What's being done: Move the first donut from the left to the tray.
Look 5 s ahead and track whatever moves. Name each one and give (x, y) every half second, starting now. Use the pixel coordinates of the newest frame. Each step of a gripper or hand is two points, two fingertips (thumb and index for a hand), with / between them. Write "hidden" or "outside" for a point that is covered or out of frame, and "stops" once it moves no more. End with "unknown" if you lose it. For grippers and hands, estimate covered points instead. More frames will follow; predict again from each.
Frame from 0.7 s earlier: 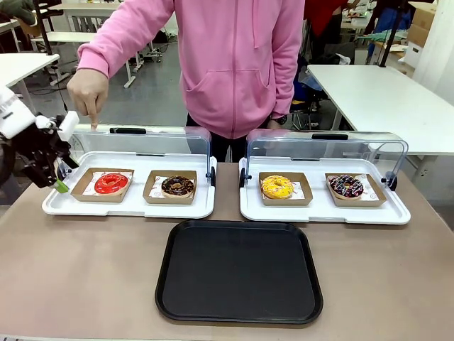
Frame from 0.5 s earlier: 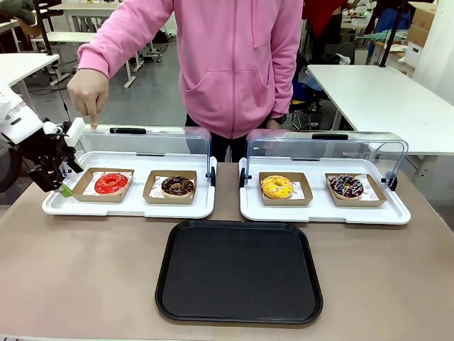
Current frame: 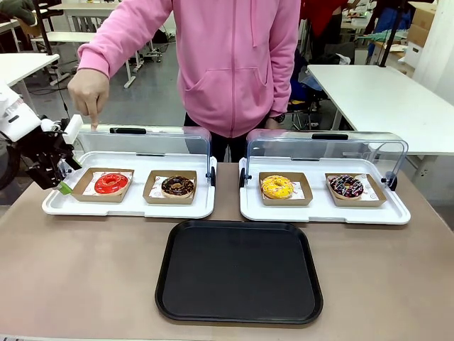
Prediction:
red donut in cardboard box: (105, 185) (105, 185) (105, 185) (105, 185) (105, 185) (107, 185) (108, 182) (109, 181) (110, 176) (123, 176) (144, 181)
hand on the left: (100, 111)/(95, 129) (100, 111)/(95, 129) (100, 112)/(95, 129) (101, 112)/(95, 129) (101, 112)/(95, 129) (101, 112)/(95, 129) (101, 112)/(95, 129) (134, 118)/(129, 130) (177, 129)/(171, 138) (191, 134)/(185, 143) (192, 134)/(186, 143)
robot's left gripper: (67, 192)/(79, 169) (71, 194)/(82, 171) (74, 200)/(86, 177) (76, 201)/(87, 178) (79, 203)/(89, 180) (84, 197)/(86, 193) (84, 198)/(86, 194) (84, 197)/(84, 197) (84, 197)/(85, 196) (87, 178)/(87, 177) (109, 184)/(109, 184)

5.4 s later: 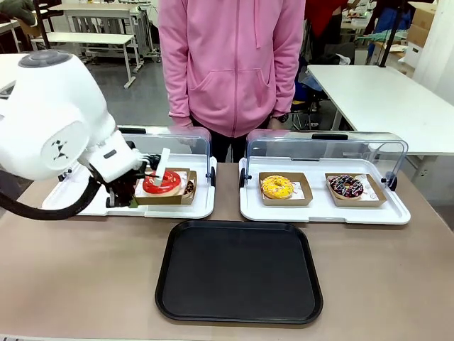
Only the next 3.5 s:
red donut in cardboard box: (161, 185) (175, 188) (183, 190) (210, 216) (237, 242) (243, 250) (243, 254) (244, 258)
robot's left gripper: (132, 202)/(133, 201) (143, 207)/(143, 206) (157, 211)/(157, 210) (205, 247)/(205, 247) (218, 267)/(218, 266) (217, 278)/(217, 277) (217, 290)/(219, 270) (219, 287)/(220, 263)

